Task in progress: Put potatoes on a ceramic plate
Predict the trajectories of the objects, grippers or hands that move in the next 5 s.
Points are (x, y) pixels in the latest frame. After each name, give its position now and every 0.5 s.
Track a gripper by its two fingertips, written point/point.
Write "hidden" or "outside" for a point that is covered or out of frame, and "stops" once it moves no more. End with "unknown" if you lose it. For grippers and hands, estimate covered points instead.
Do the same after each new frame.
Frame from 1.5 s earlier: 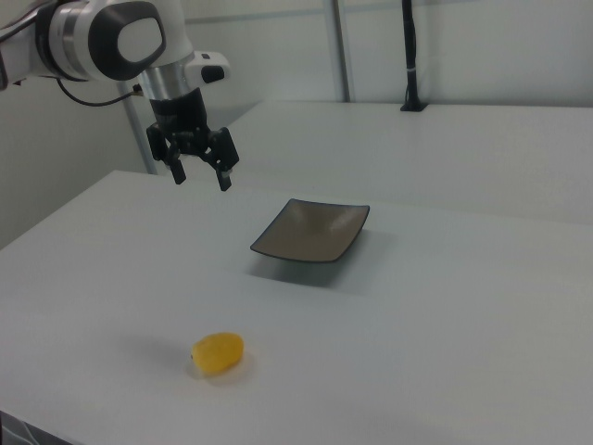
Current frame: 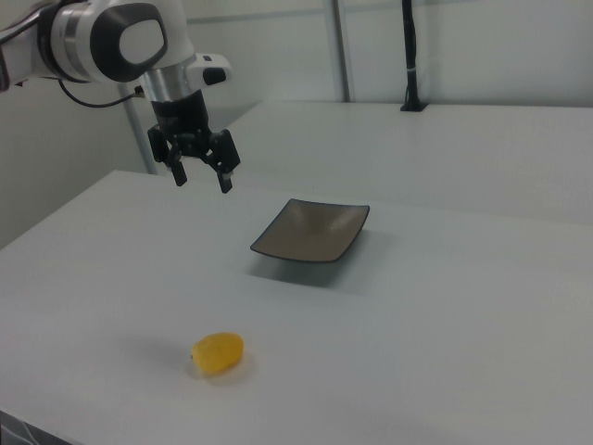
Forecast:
yellow potato: (218, 353) (218, 353) (218, 353) (218, 353) (218, 353) (218, 353) (218, 353) (219, 329) (220, 291) (221, 253) (237, 223)
gripper: (227, 190)/(186, 184) (214, 219)/(173, 211) (201, 271)/(164, 260) (204, 303)/(171, 289) (215, 328)/(186, 310) (230, 345)/(202, 325) (235, 360)/(207, 340) (236, 365)/(216, 353) (241, 346)/(222, 335) (242, 272)/(221, 264) (242, 214)/(219, 208)

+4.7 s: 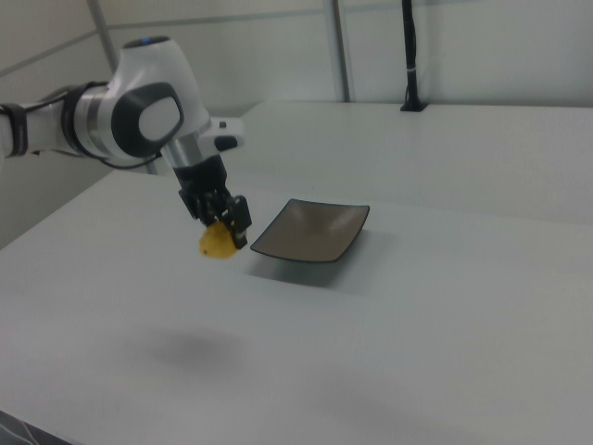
yellow potato: (221, 239) (246, 214) (271, 188) (286, 199) (300, 213) (313, 226) (313, 229) stops
gripper: (243, 248)/(222, 241) (246, 203)/(223, 196) (289, 193)/(265, 187) (325, 195)/(302, 189) (338, 212)/(315, 208) (331, 226)/(308, 222) (332, 223)/(298, 218) (309, 195)/(273, 192) (260, 176)/(220, 171) (220, 173)/(179, 166) (205, 183)/(165, 176)

